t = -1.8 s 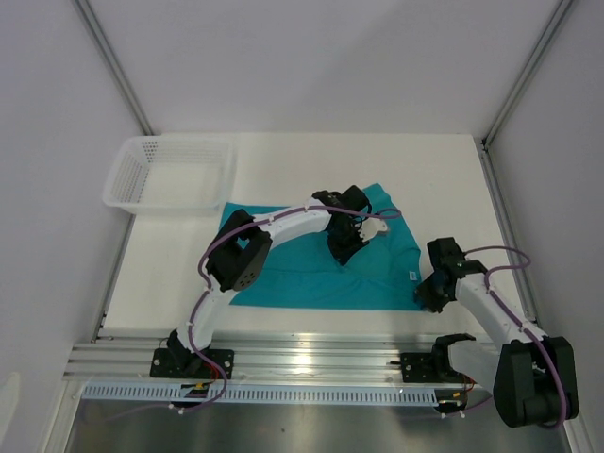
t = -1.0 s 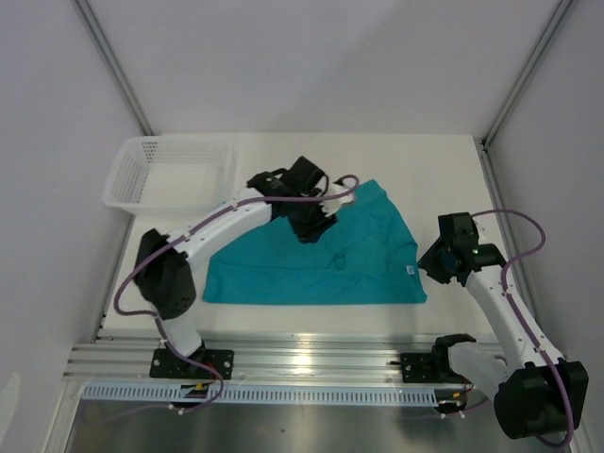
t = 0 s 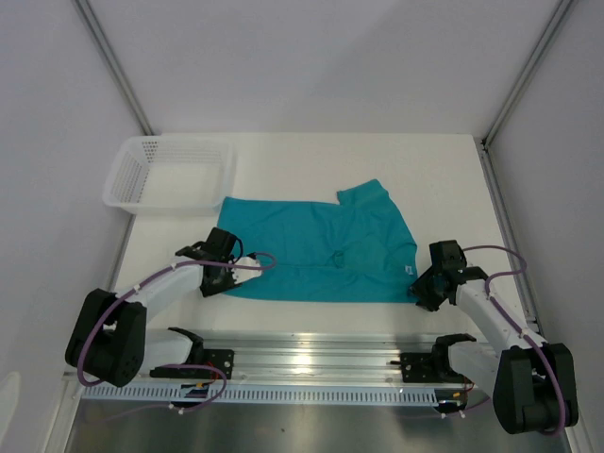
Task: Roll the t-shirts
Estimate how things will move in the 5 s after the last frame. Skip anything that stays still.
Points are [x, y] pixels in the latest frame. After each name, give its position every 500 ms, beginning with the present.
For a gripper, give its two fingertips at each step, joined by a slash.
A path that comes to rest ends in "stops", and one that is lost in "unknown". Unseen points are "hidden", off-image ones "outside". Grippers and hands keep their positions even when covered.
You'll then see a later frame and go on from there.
teal t-shirt: [322, 248] [323, 252] [322, 261] [322, 268] [323, 270] [321, 272] stops
white plastic basket: [170, 175] [170, 175] [170, 175] [170, 175] [171, 173] [173, 171] [174, 169] [176, 167] [177, 165] stops
robot's left gripper: [208, 278]/[211, 290] [211, 288]/[211, 288] [209, 301]/[209, 301] [207, 311]/[207, 311] [205, 306]/[210, 323] [201, 249]/[215, 264] [218, 209]/[231, 218] [221, 215]/[232, 223] [216, 218]/[227, 225] [227, 224]/[230, 226] [229, 227]/[229, 227]
robot's right gripper: [410, 295]/[418, 302] [417, 301]/[417, 301] [418, 300]/[418, 300] [426, 307]/[426, 307] [416, 298]/[431, 313] [410, 229]/[424, 238] [376, 201]/[387, 205] [379, 198]/[390, 201] [377, 193]/[389, 195] [376, 201]/[385, 202] [376, 208]/[376, 208]

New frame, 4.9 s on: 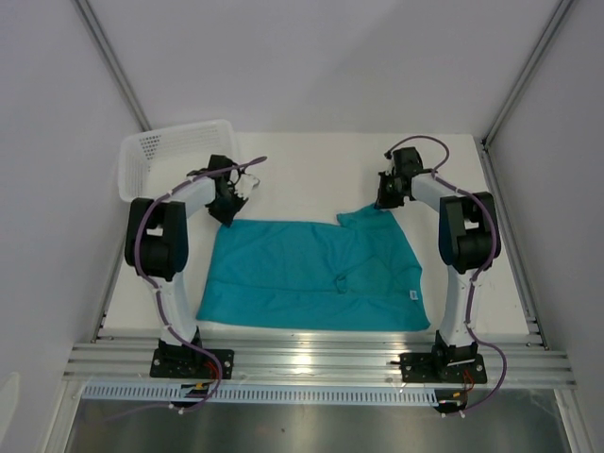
teal t-shirt: [318, 274] [317, 278] [315, 283] [314, 286] [313, 288] stops
robot's left gripper: [229, 226]/[229, 226] [227, 234]/[227, 234] [221, 245]/[221, 245] [217, 250]/[217, 250] [217, 254]/[217, 254] [218, 265]/[218, 265] [217, 265]/[219, 269] [206, 260]/[212, 271] [222, 248]/[224, 251] [219, 263]/[221, 266] [216, 269]/[219, 273]
robot's right gripper: [376, 207]/[376, 207] [385, 206]/[385, 206] [394, 236]/[394, 236] [397, 261]/[397, 261] [402, 276]/[402, 276] [403, 283]/[403, 283] [398, 287]/[402, 289] [407, 266]/[408, 266] [370, 264]/[370, 264] [357, 274]/[357, 274] [351, 294]/[351, 294]

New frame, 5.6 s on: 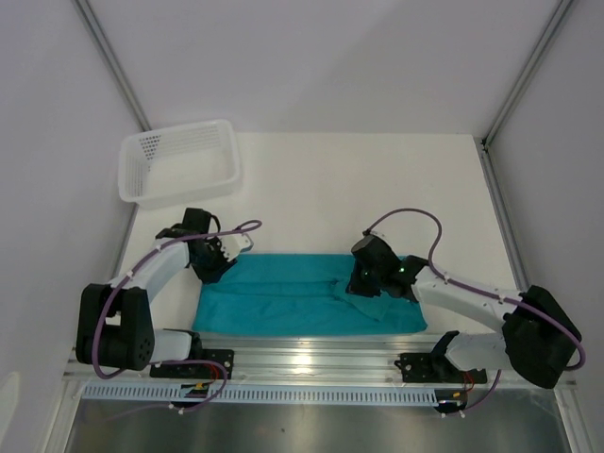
teal t-shirt: [311, 294] [311, 294] [311, 294] [311, 294] [311, 292] [311, 292] [311, 292] [311, 292] [311, 290] [312, 281] [311, 264]
robot's left gripper: [214, 274]/[218, 280] [210, 277]/[214, 283] [207, 263]/[215, 273] [208, 263]/[214, 268] [208, 254]/[216, 260] [158, 237]/[164, 240] [140, 213]/[149, 216] [140, 211]/[149, 214] [141, 209]/[151, 212] [151, 219]/[161, 222] [179, 240]/[189, 244]
robot's right gripper: [347, 290]/[347, 290] [358, 300]/[358, 300] [385, 270]/[387, 270] [398, 266]/[398, 266] [399, 245]/[399, 245] [409, 259]/[409, 259] [408, 283]/[408, 283] [406, 312]/[406, 312] [407, 311]/[407, 311] [409, 275]/[409, 275] [397, 218]/[397, 218]

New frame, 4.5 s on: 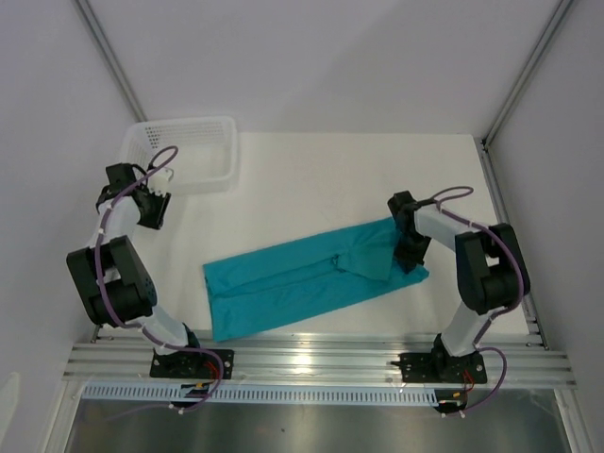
teal t-shirt: [311, 279] [311, 262] [311, 245] [311, 237] [311, 237] [311, 237] [313, 237] [317, 238] [337, 244] [344, 244] [344, 244]
robot's left gripper: [152, 221]/[162, 224] [181, 241]/[191, 246] [211, 252]/[219, 259] [218, 257]/[225, 264] [214, 266]/[222, 274] [210, 261]/[220, 270] [209, 265]/[219, 273] [212, 267]/[221, 275] [226, 264]/[234, 273] [262, 286]/[263, 301] [281, 317]/[266, 333]
robot's right gripper: [409, 271]/[409, 271] [396, 215]/[396, 215] [381, 183]/[381, 183] [380, 171]/[381, 171] [338, 263]/[351, 266] [293, 319]/[307, 323] [294, 314]/[297, 315] [311, 317]/[311, 317] [369, 321]/[369, 321] [376, 319]/[390, 323] [381, 310]/[396, 316]

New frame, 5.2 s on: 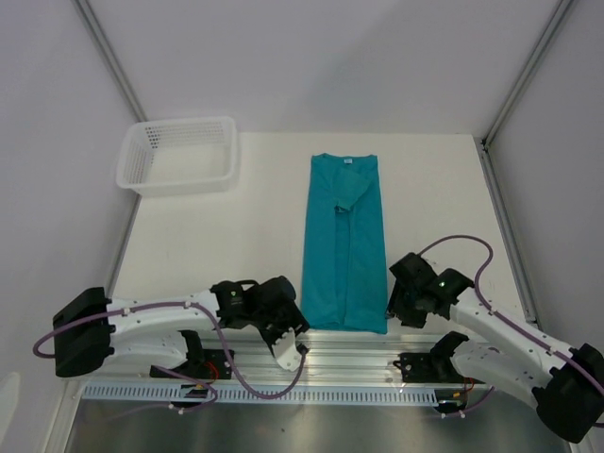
teal t-shirt: [344, 244] [344, 244] [344, 244] [344, 248] [343, 247] [343, 240] [343, 232] stops
robot's left gripper: [302, 317]/[286, 332] [316, 317]/[304, 332] [312, 322]/[298, 336] [313, 328]/[309, 333] [319, 317]/[319, 317] [321, 295]/[321, 295] [319, 277]/[319, 277] [314, 272]/[314, 272] [312, 268]/[312, 269] [309, 256]/[311, 268] [309, 243]/[311, 250]
robot's right gripper: [387, 316]/[401, 322] [383, 334]/[394, 338] [380, 326]/[393, 332] [378, 326]/[389, 331] [384, 326]/[384, 326] [380, 305]/[380, 305] [383, 289]/[383, 289] [379, 280]/[379, 280] [378, 274]/[383, 277] [387, 255]/[395, 260] [374, 262]/[375, 262]

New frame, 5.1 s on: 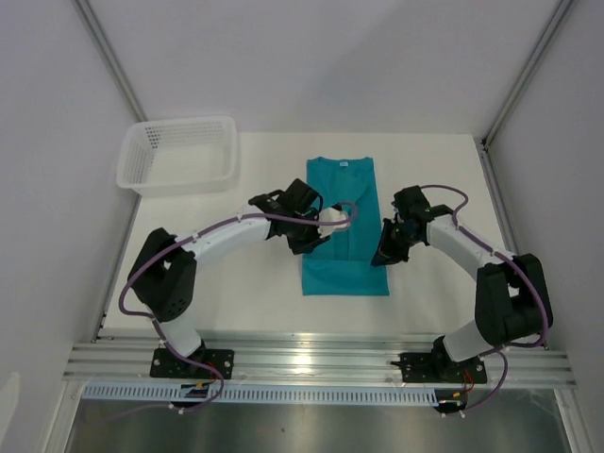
teal t-shirt: [343, 228] [343, 228] [343, 228] [343, 228] [343, 228] [343, 228] [343, 229] [343, 237] [342, 254] stops
robot's left gripper: [310, 246]/[311, 252] [314, 276]/[311, 297] [313, 280]/[310, 302] [311, 283]/[310, 297] [310, 285]/[310, 292] [310, 284]/[309, 296] [310, 291]/[310, 292] [304, 299]/[304, 299] [297, 307]/[297, 307] [296, 290]/[296, 290] [297, 277]/[297, 277]
robot's right gripper: [373, 263]/[374, 263] [373, 269]/[375, 270] [382, 246]/[398, 240] [382, 299]/[384, 283] [379, 302]/[380, 286] [379, 296]/[379, 286] [380, 293]/[380, 292] [379, 299]/[379, 299] [381, 318]/[381, 318] [374, 294]/[374, 294] [373, 282]/[373, 281]

